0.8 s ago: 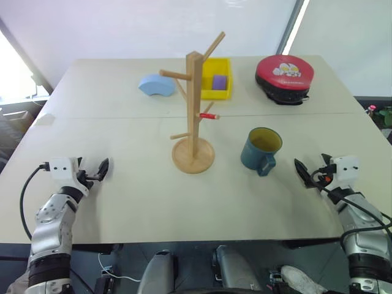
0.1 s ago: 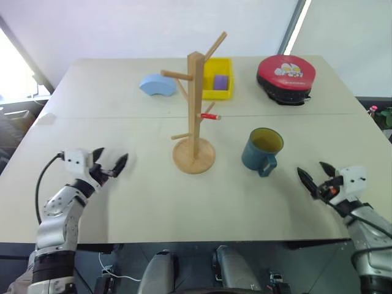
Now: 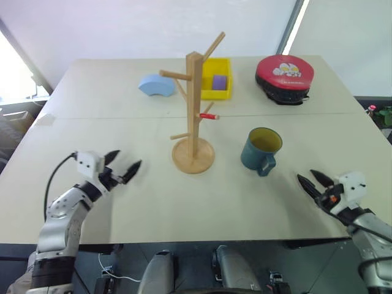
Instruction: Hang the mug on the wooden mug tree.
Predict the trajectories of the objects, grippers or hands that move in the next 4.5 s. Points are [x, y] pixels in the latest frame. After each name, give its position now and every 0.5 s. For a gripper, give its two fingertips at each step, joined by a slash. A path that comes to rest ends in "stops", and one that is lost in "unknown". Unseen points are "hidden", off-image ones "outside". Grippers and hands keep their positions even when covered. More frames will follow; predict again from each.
teal mug with yellow interior: [262, 151] [265, 150] [268, 149] [272, 149] [272, 148] [265, 156] [229, 150] [207, 139] [200, 135] [203, 140]
left gripper: [120, 150]/[141, 160] [151, 158]/[169, 175] [182, 166]/[197, 190] [189, 164]/[203, 190] [191, 164]/[205, 190] [189, 162]/[203, 187] [162, 144]/[179, 165] [144, 134]/[162, 154] [148, 130]/[164, 151] [146, 127]/[164, 149]
right gripper: [297, 174]/[310, 170] [287, 171]/[296, 168] [278, 167]/[282, 166] [276, 170]/[291, 165] [279, 163]/[296, 159] [277, 160]/[287, 158] [245, 139]/[248, 136] [225, 120]/[227, 116] [216, 116]/[219, 112] [212, 122]/[221, 104]

